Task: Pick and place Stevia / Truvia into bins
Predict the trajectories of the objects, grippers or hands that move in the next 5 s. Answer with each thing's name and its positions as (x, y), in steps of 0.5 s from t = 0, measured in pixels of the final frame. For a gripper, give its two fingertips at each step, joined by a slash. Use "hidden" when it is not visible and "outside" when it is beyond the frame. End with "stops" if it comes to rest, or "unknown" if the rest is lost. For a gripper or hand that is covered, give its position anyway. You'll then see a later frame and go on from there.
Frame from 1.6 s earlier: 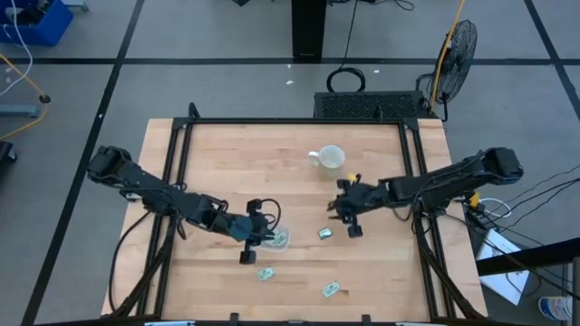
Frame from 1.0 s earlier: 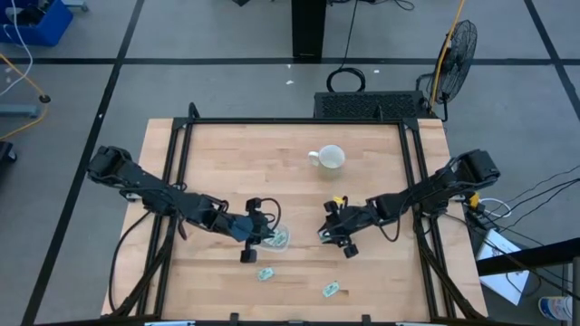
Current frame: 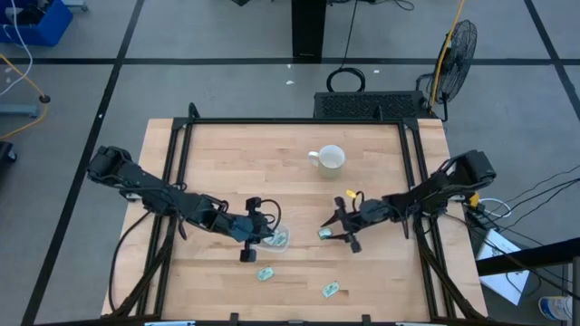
green sweetener packet: (324, 233) (324, 233) (324, 233) (324, 233) (317, 233) (288, 237) (269, 239) stops
robot's left gripper: (274, 232)/(273, 235) (274, 232)/(273, 235) (273, 232)/(273, 235) (272, 233)/(272, 236) (273, 232)/(272, 235) (270, 227)/(270, 230) (251, 204)/(252, 207) (252, 206)/(253, 209) (265, 247)/(265, 250) (260, 273)/(260, 275) (259, 278)/(259, 281)
robot's right gripper: (323, 238)/(320, 227) (321, 239)/(318, 229) (316, 240)/(313, 230) (317, 239)/(315, 232) (305, 235)/(305, 233) (274, 245)/(273, 243) (260, 239)/(259, 237) (265, 246)/(262, 239) (285, 241)/(282, 233) (300, 235)/(296, 227) (301, 212)/(300, 204)

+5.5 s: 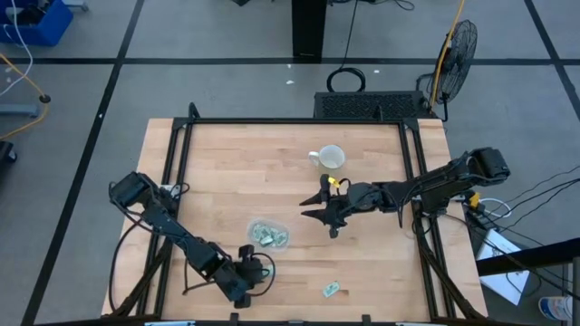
green sweetener packet: (265, 273) (267, 270) (267, 270) (269, 272) (271, 264) (275, 248) (276, 242) stops
robot's left gripper: (263, 280)/(263, 282) (262, 273)/(262, 276) (262, 275)/(261, 277) (263, 277)/(263, 280) (266, 273)/(266, 274) (267, 241)/(267, 241) (270, 235)/(270, 235) (277, 240)/(276, 241) (278, 235)/(278, 237) stops
robot's right gripper: (301, 212)/(300, 204) (301, 212)/(300, 204) (301, 212)/(300, 204) (301, 212)/(300, 204) (301, 212)/(300, 204) (301, 212)/(300, 204) (301, 212)/(300, 204) (302, 213)/(300, 206) (336, 271)/(329, 265) (329, 287)/(324, 280) (328, 298)/(323, 291)

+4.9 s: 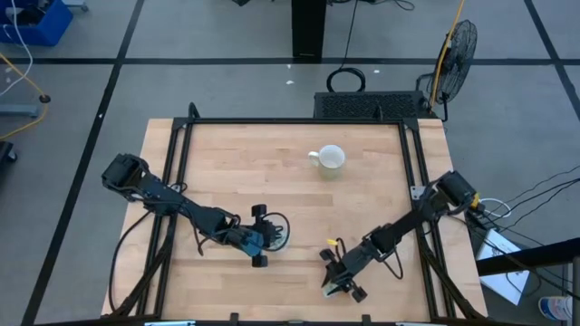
green sweetener packet: (330, 289) (328, 287) (327, 288) (325, 284) (311, 261) (282, 235) (278, 234) (273, 232) stops
robot's left gripper: (280, 234)/(280, 236) (280, 236)/(280, 237) (280, 235)/(280, 237) (281, 234)/(281, 236) (284, 232)/(283, 234) (267, 202)/(268, 204) (263, 202)/(264, 204) (252, 202)/(252, 204) (209, 184)/(209, 186) (215, 192)/(215, 194) (211, 189)/(210, 191)
robot's right gripper: (326, 296)/(321, 289) (324, 297)/(320, 290) (322, 294)/(318, 288) (318, 285)/(318, 285) (304, 255)/(304, 255) (276, 233)/(276, 233) (268, 228)/(267, 226) (289, 216)/(288, 209) (353, 194)/(352, 187) (374, 209)/(371, 202) (388, 210)/(384, 204)

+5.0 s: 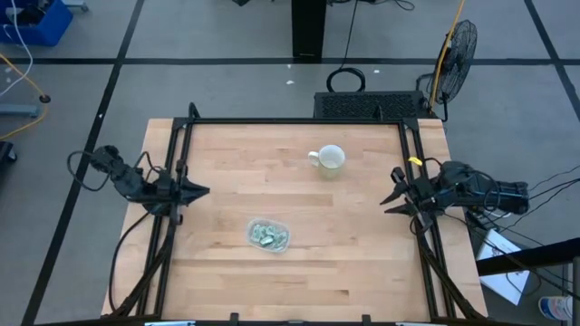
robot's left gripper: (211, 189)/(210, 191) (219, 204)/(219, 206) (223, 200)/(223, 202) stops
robot's right gripper: (388, 210)/(384, 204) (388, 211)/(385, 205) (390, 213)/(386, 206) (381, 215)/(377, 209) (373, 214)/(370, 208) stops

